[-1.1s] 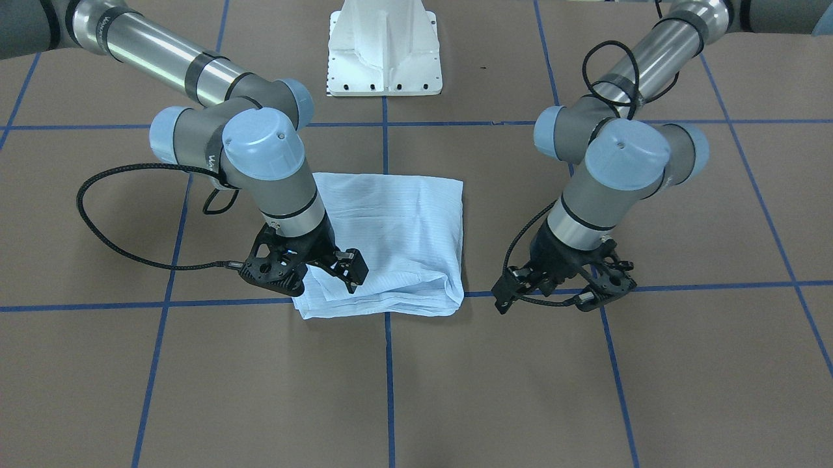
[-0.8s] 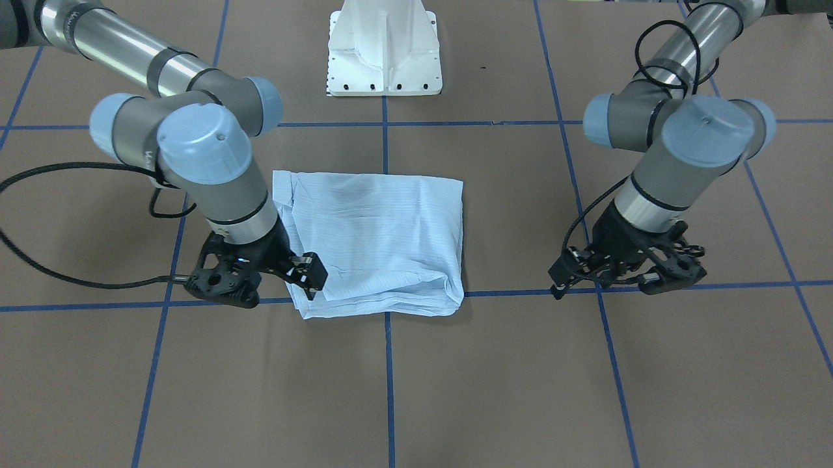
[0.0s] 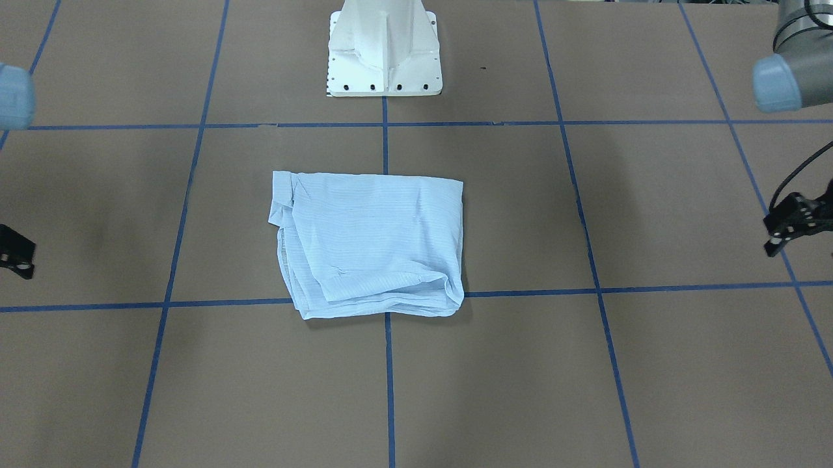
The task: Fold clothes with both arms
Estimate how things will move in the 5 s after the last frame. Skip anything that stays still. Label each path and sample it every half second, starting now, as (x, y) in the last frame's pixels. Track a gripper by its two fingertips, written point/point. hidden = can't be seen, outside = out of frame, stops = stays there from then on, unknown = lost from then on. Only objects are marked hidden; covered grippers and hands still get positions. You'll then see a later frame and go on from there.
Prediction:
robot's left gripper: outside/(793, 246) outside outside outside outside outside outside outside outside stops
robot's right gripper: (1, 266)/outside outside outside outside outside outside stops

